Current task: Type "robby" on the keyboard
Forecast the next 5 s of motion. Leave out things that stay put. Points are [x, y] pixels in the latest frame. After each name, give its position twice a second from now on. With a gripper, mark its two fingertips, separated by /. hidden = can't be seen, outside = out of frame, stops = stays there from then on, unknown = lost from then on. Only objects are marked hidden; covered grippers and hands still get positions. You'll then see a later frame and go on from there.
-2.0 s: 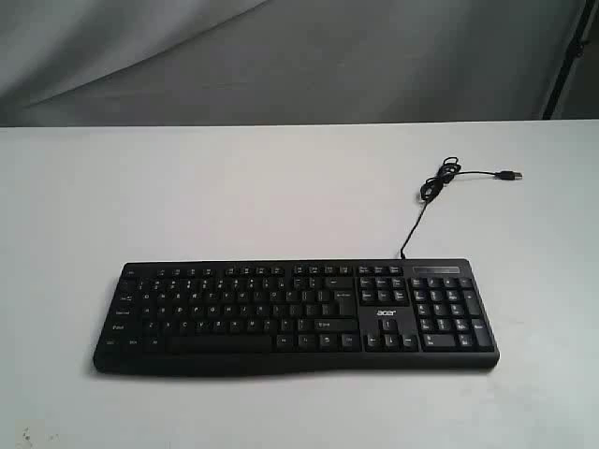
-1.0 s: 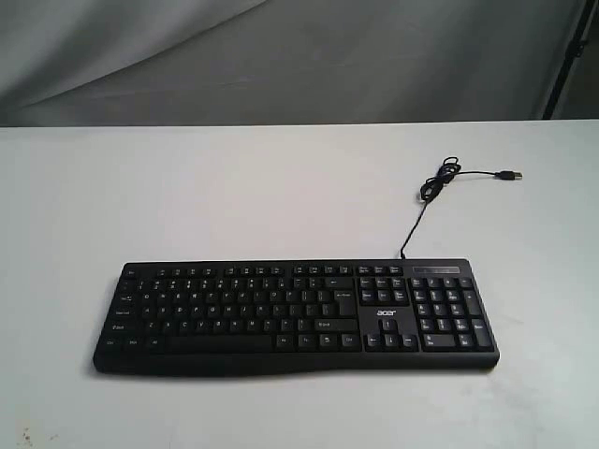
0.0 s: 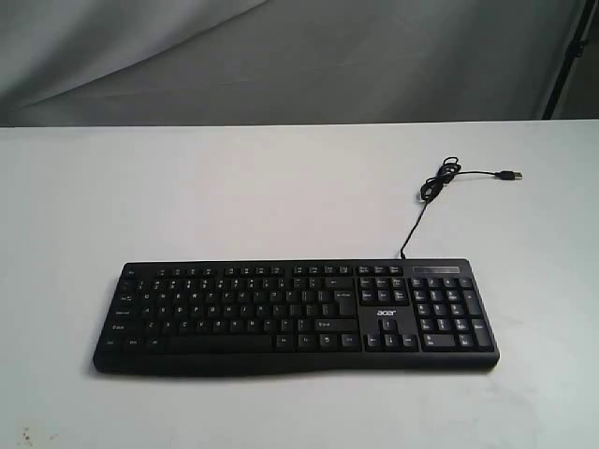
robot's right gripper: outside outside outside outside outside outside [255, 142]/[255, 142] [191, 257]/[191, 257] [181, 267]/[181, 267] [186, 282]/[186, 282] [184, 282]/[184, 282]

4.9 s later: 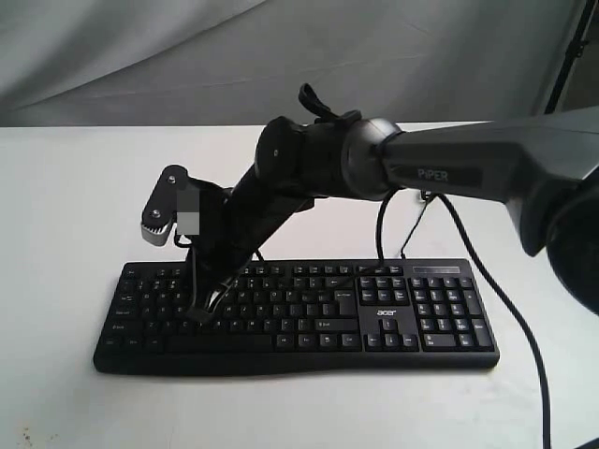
robot's right gripper: [187, 280]/[187, 280] [184, 287]/[184, 287] [186, 288]/[186, 288] [186, 288]/[186, 288] [186, 291]/[186, 291] [185, 292]/[185, 292] [181, 283]/[181, 283] [235, 281]/[235, 281] [262, 277]/[262, 277] [265, 284]/[265, 284] [266, 287]/[266, 287]

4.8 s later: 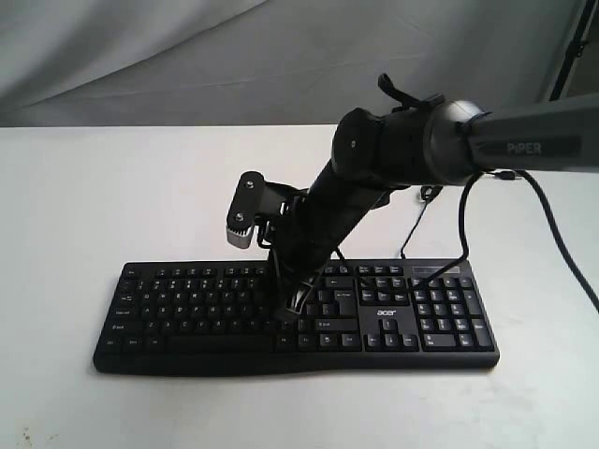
robot's right gripper: [265, 285]/[265, 285] [266, 286]/[266, 286] [264, 285]/[264, 285] [265, 289]/[265, 289] [266, 293]/[266, 293] [223, 306]/[223, 306] [202, 308]/[202, 308] [203, 313]/[203, 313] [205, 315]/[205, 315] [207, 316]/[207, 316] [209, 320]/[209, 320]

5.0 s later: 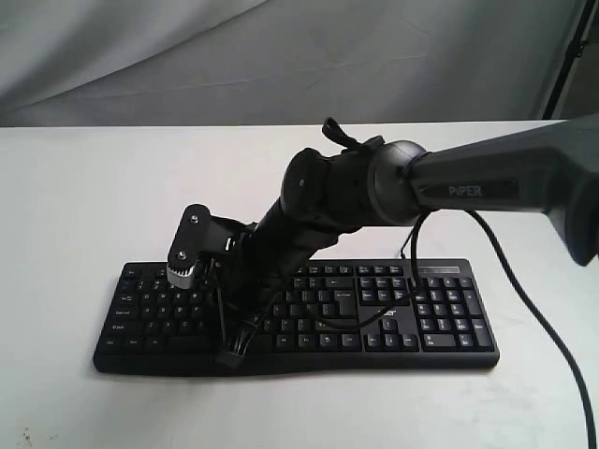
robot's right gripper: [209, 320]/[209, 320] [205, 308]/[205, 308] [210, 319]/[210, 319] [209, 286]/[209, 286] [213, 277]/[213, 277] [217, 289]/[217, 289] [216, 287]/[216, 287] [215, 284]/[215, 284] [217, 287]/[217, 287] [217, 288]/[217, 288] [208, 261]/[208, 261]

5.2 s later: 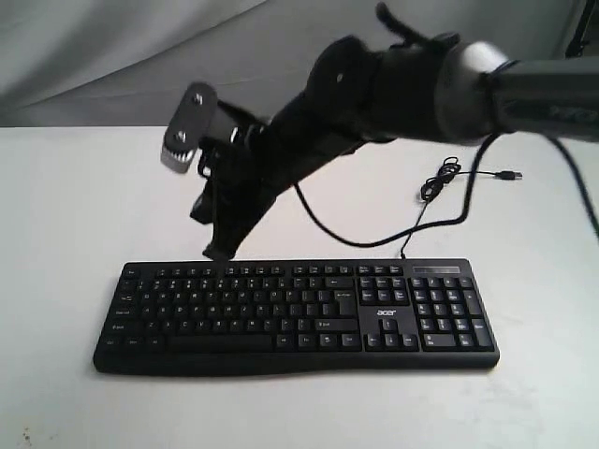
robot's right gripper: [196, 209]/[196, 209] outside outside outside outside outside outside outside stops

